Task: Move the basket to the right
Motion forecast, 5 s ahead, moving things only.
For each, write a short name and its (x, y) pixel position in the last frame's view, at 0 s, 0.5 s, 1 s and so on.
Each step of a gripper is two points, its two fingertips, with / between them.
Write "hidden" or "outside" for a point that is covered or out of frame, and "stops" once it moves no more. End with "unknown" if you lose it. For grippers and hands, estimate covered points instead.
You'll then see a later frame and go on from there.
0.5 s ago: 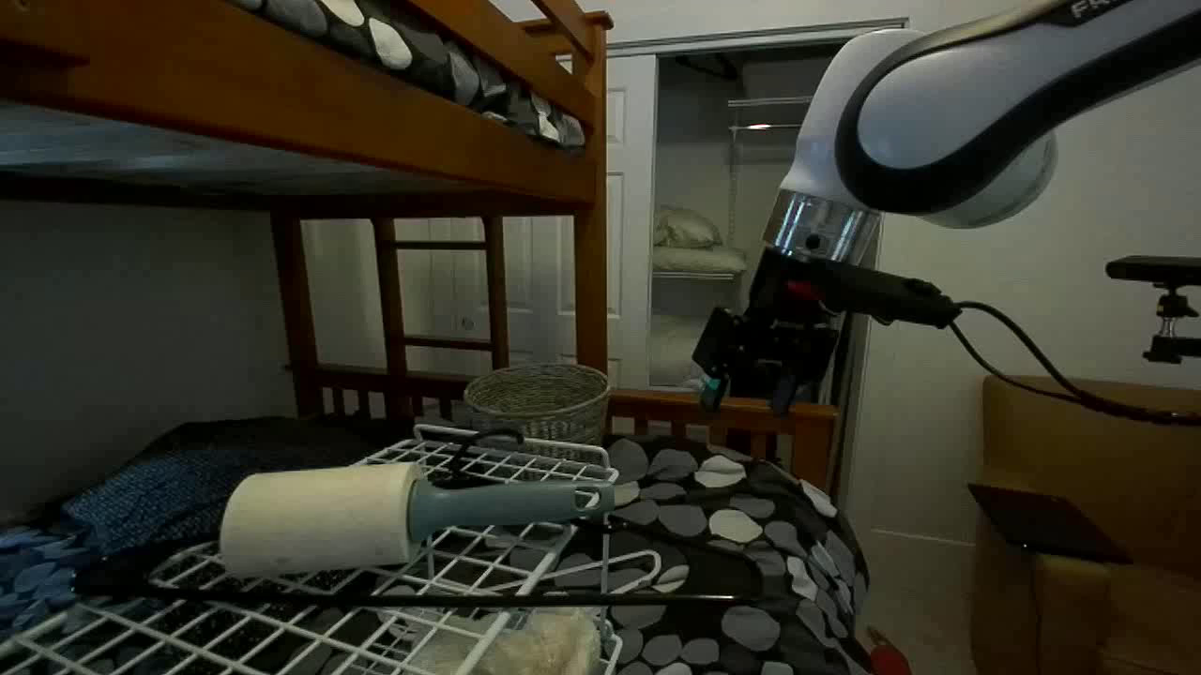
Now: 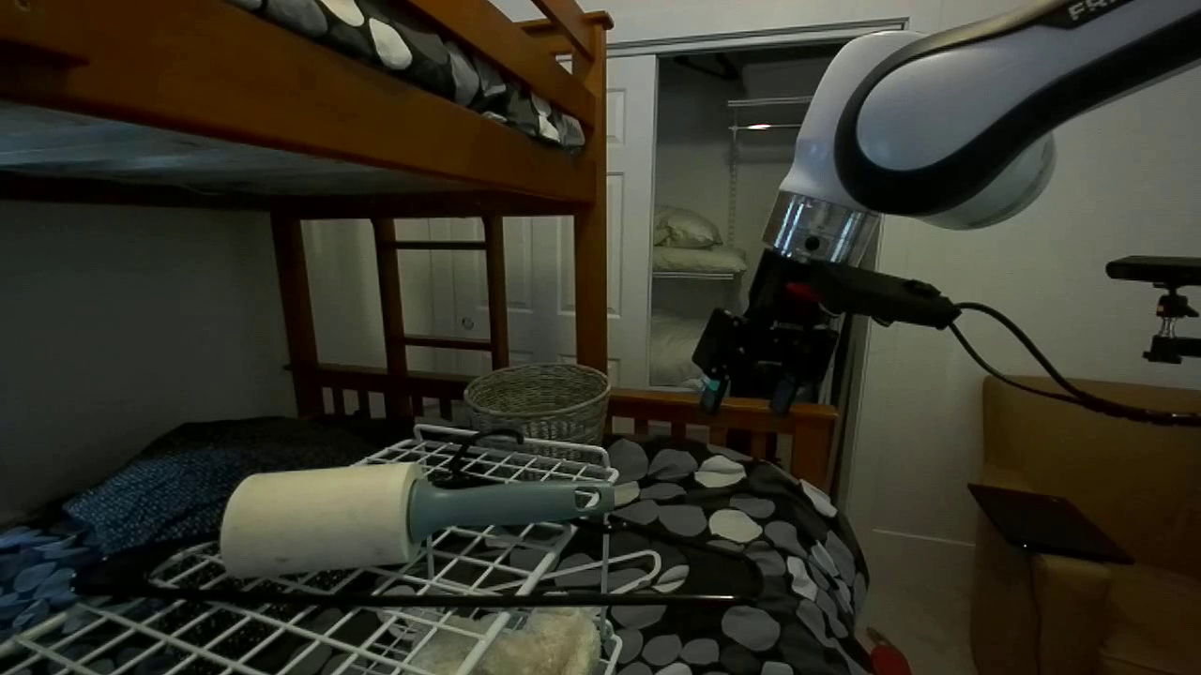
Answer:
gripper: (774, 412)/(711, 412) (772, 406)/(710, 404) (753, 386)/(695, 380) (690, 372)/(635, 363) (651, 363)/(600, 350) (648, 362)/(597, 349) (653, 380)/(605, 368) (640, 401)/(595, 387) (636, 407)/(592, 392) (628, 413)/(602, 404) (619, 412)/(614, 410)

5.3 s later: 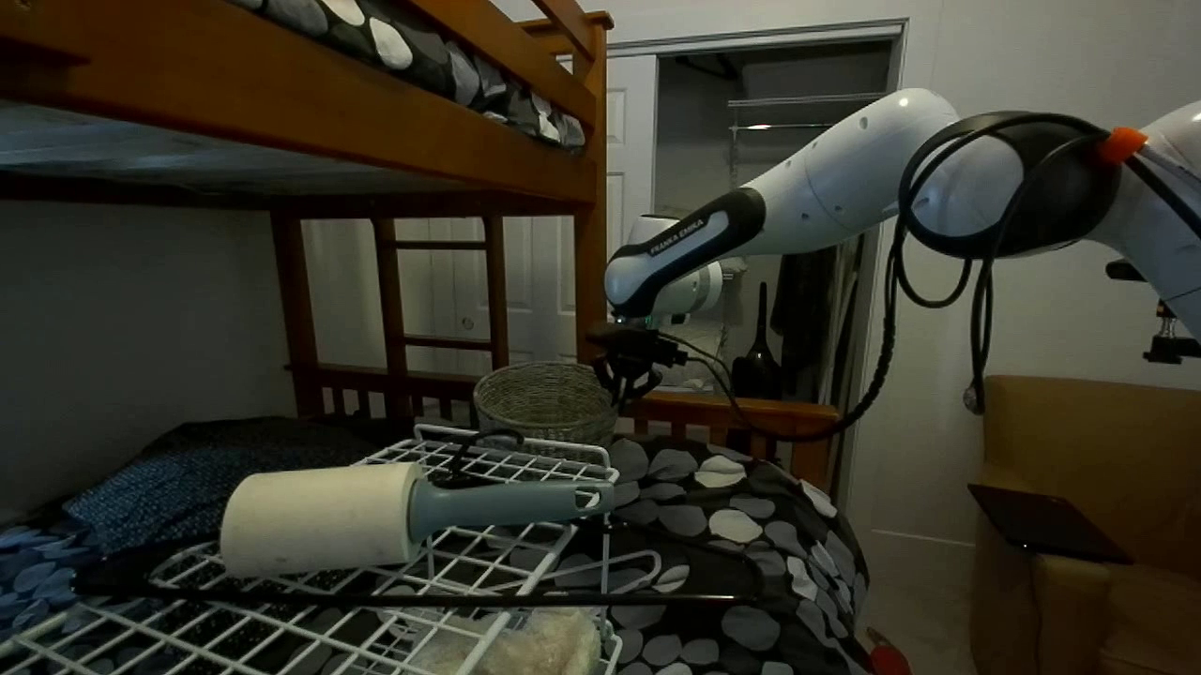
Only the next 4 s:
woven wicker basket: (546, 435) (586, 447) (626, 458) (653, 466) (671, 470) stops
gripper: (621, 412)/(616, 411) (640, 392)/(635, 392) (692, 386)/(686, 385) (735, 398)/(730, 398) (759, 411)/(746, 411) (769, 390)/(724, 390) (737, 367)/(683, 370) (713, 356)/(661, 361) (713, 356)/(661, 361)

